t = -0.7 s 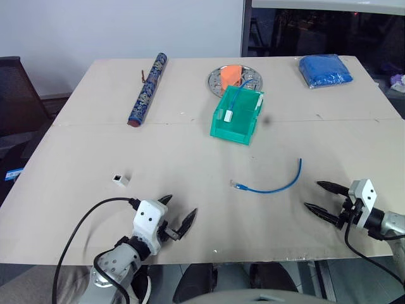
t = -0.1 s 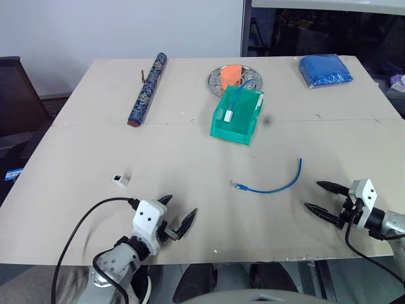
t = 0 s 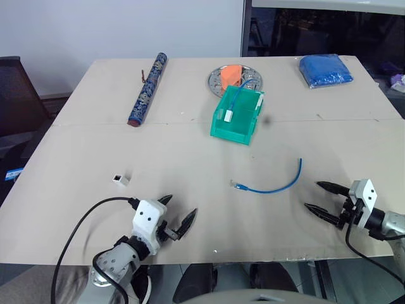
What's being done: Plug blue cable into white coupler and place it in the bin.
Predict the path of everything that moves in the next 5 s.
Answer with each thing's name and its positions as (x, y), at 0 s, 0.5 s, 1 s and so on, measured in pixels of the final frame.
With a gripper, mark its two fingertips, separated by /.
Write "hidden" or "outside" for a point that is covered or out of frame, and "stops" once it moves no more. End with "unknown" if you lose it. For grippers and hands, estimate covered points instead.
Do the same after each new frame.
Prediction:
blue ethernet cable: (274, 186) (273, 185) (272, 183) (261, 175) (254, 169) (255, 167) (264, 162) (274, 149) (280, 135) (288, 132) (297, 131)
white coupler: (121, 181) (116, 182) (112, 183) hidden hidden (112, 183) (113, 182) (112, 183) (109, 184) hidden (117, 180)
left gripper: (172, 195)/(197, 208) (177, 187)/(193, 211) (181, 180)/(188, 212) (187, 176)/(193, 207) (205, 167)/(209, 193) (217, 168)/(218, 180) (232, 172)/(233, 175) (244, 164)/(245, 166) (245, 150)/(249, 157) (180, 154)/(200, 163) (93, 180)/(126, 180)
right gripper: (316, 182)/(304, 203) (274, 181)/(267, 198) (239, 180)/(237, 190) (230, 174)/(229, 183) (257, 169)/(249, 189) (279, 172)/(265, 197) (271, 175)/(258, 193) (260, 161)/(253, 169) (256, 143)/(253, 146) (261, 141)/(259, 145) (271, 142)/(269, 145)

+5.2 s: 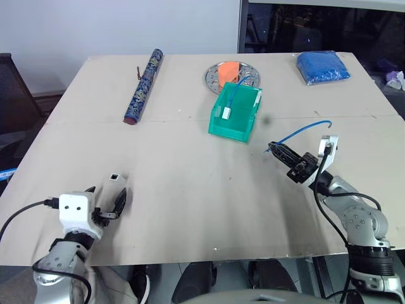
blue ethernet cable: (297, 132) (296, 132) (297, 130) (274, 113) (251, 137) (251, 136) (256, 139) (258, 139) (252, 136) (257, 129) (251, 85)
white coupler: (117, 179) (115, 183) (127, 178) (225, 169) (231, 175) (231, 175) (232, 174) (232, 175) (231, 176) (232, 167) (228, 129)
left gripper: (96, 186)/(125, 187) (112, 172)/(139, 178) (135, 168)/(144, 170) (239, 170)/(240, 179) (242, 182)/(245, 187) (242, 182)/(245, 187) (242, 182)/(244, 187) (242, 182)/(244, 187) (239, 179)/(241, 189) (222, 158)/(226, 183) (181, 128)/(202, 146)
right gripper: (270, 142)/(268, 145) (270, 142)/(268, 145) (270, 141)/(268, 144) (243, 137)/(240, 143) (230, 167)/(229, 172) (229, 162)/(227, 167) (233, 164)/(232, 168) (234, 165)/(233, 169) (230, 165)/(229, 170) (236, 153)/(235, 157) (232, 111)/(230, 116)

